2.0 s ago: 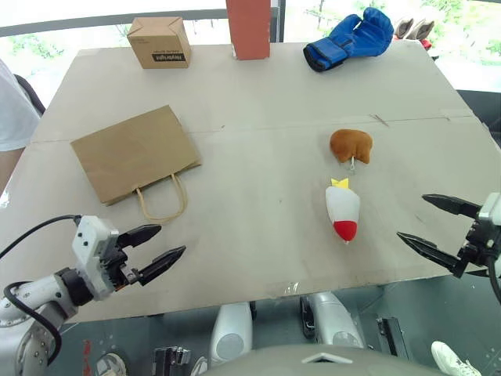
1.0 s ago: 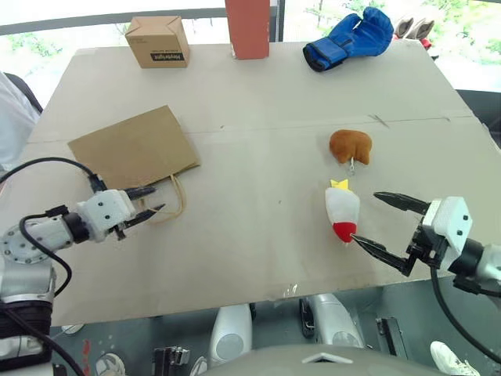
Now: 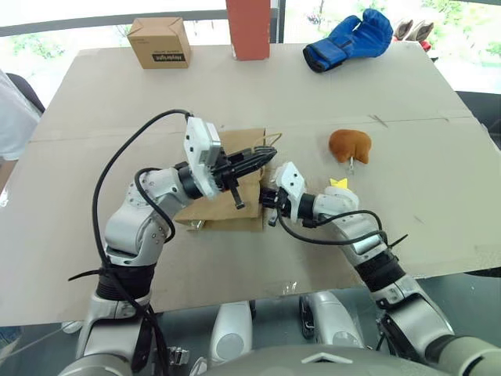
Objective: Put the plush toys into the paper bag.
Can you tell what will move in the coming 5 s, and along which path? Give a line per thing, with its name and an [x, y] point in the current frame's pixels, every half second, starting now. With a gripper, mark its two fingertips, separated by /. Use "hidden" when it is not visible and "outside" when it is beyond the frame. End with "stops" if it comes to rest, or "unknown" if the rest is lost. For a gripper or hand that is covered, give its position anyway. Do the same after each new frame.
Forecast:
brown paper bag: [218, 179] [224, 166] [233, 147] [236, 139] [238, 141] [239, 142] [238, 153] [225, 158] stops
white plush toy with red and yellow ends: [343, 210] [343, 210] [343, 210] [342, 211] [310, 178] [279, 144] hidden [262, 168] [261, 167] hidden hidden
brown plush toy with keychain: [350, 146] [350, 146] [350, 146] [350, 146] [350, 146] [350, 146] [350, 146] [349, 146] [332, 146] [269, 151] hidden
left gripper: [275, 149]/[276, 152] [262, 126]/[264, 129] [246, 100]/[248, 103] [241, 91]/[243, 93] [252, 94]/[255, 97] [264, 98]/[266, 100] [259, 111]/[262, 113] [236, 110]/[238, 112] [238, 102]/[240, 105] [241, 97]/[244, 99] [247, 114]/[249, 116]
right gripper: [235, 190]/[235, 193] [257, 176]/[247, 189] [289, 151]/[268, 176] [344, 199]/[329, 211] [314, 166]/[301, 177] [283, 134]/[273, 143] [258, 150]/[248, 163] [306, 141]/[286, 160] [330, 139]/[319, 154] [261, 146]/[257, 158] [222, 153]/[218, 179]

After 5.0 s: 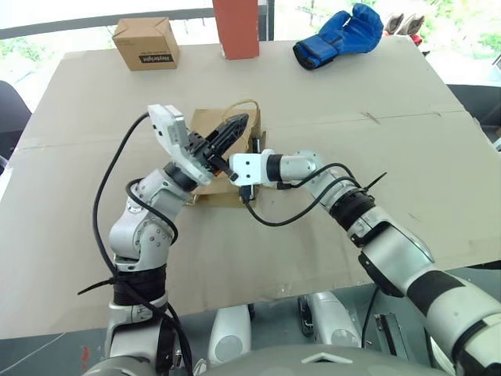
brown paper bag: [223, 157] [222, 157] [214, 155] [207, 158] [182, 168] [179, 174] [188, 175] [181, 173] [172, 169] [170, 166] [168, 163]
white plush toy with red and yellow ends: hidden hidden [226, 163] hidden hidden hidden hidden [194, 179] [186, 172] [181, 169] [176, 166]
brown plush toy with keychain: hidden [257, 163] [268, 171] [251, 164] [213, 168] [218, 183] [222, 177] [216, 176] [211, 169] [206, 162] [201, 156]
left gripper: [247, 114]/[249, 116] [224, 120]/[225, 122] [211, 96]/[214, 99] [219, 98]/[221, 101] [225, 100]/[226, 103] [222, 114]/[225, 117] [199, 115]/[201, 118] [179, 100]/[182, 103] [160, 96]/[164, 99] [137, 94]/[142, 97] [115, 92]/[121, 95]
right gripper: [222, 153]/[218, 179] [258, 151]/[245, 182] [288, 162]/[272, 186] [259, 158]/[252, 168] [210, 163]/[208, 171] [225, 179]/[219, 192] [276, 180]/[263, 195] [261, 195]/[258, 197] [258, 189]/[255, 192] [252, 180]/[250, 182] [246, 170]/[244, 173]

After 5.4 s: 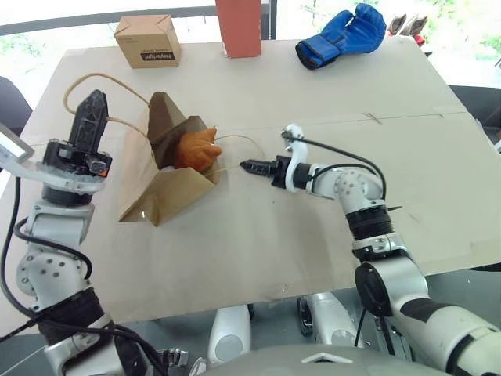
brown paper bag: [166, 161] [152, 161] [150, 162] [161, 163] [184, 172] [198, 169] [207, 172] [191, 171] [194, 182] [211, 193] [208, 195]
white plush toy with red and yellow ends: [172, 163] [160, 162] [154, 161] hidden hidden hidden hidden hidden hidden hidden hidden
brown plush toy with keychain: [197, 150] [180, 145] [179, 144] [197, 147] [222, 156] [229, 146] [238, 147] [226, 150] [233, 161] [241, 170] [240, 175]
left gripper: [97, 90]/[103, 93] [80, 97]/[86, 100] [81, 93]/[88, 97] [108, 74]/[116, 78] [131, 57]/[139, 62] [141, 49]/[149, 54] [151, 40]/[159, 45] [157, 37]/[165, 43] [161, 47]/[169, 53] [196, 100]/[201, 104] [196, 109]/[201, 112]
right gripper: [241, 163]/[240, 165] [225, 155]/[224, 157] [229, 150]/[227, 152] [244, 155]/[241, 158] [258, 161]/[257, 163] [278, 165]/[276, 167] [280, 156]/[278, 158] [260, 145]/[257, 147] [272, 153]/[270, 155] [293, 170]/[290, 173] [295, 187]/[292, 189]

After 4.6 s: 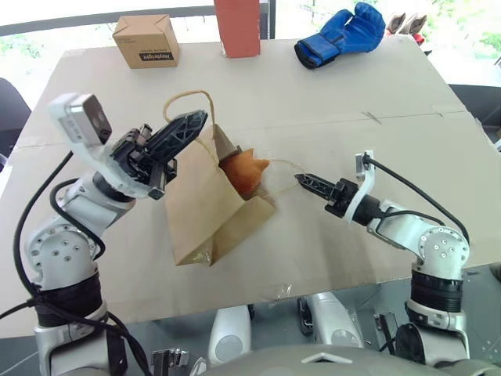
brown paper bag: [214, 196] [207, 195] [207, 200] [218, 190] [256, 164] [253, 163] [258, 162] [253, 155] [259, 153] [277, 157] [284, 159]
white plush toy with red and yellow ends: hidden hidden hidden hidden [275, 175] [271, 173] [273, 172] [247, 163] hidden hidden hidden
brown plush toy with keychain: [243, 172] [239, 176] [239, 179] [233, 164] [281, 147] [276, 145] [279, 145] [267, 136] [275, 137] [296, 148] [307, 154]
left gripper: [204, 110]/[207, 114] [194, 108]/[199, 112] [192, 107]/[196, 111] [185, 98]/[189, 102] [212, 98]/[214, 101] [210, 109]/[225, 122] [213, 178]/[232, 199] [224, 165]/[254, 183] [232, 156]/[256, 170] [246, 150]/[262, 172] [248, 144]/[260, 173]
right gripper: [297, 174]/[294, 176] [294, 190]/[292, 193] [276, 182]/[273, 184] [278, 140]/[276, 143] [285, 116]/[282, 120] [318, 145]/[299, 170] [288, 183]/[286, 187] [259, 175]/[257, 181] [278, 177]/[272, 189] [340, 179]/[322, 208] [376, 177]/[352, 218]

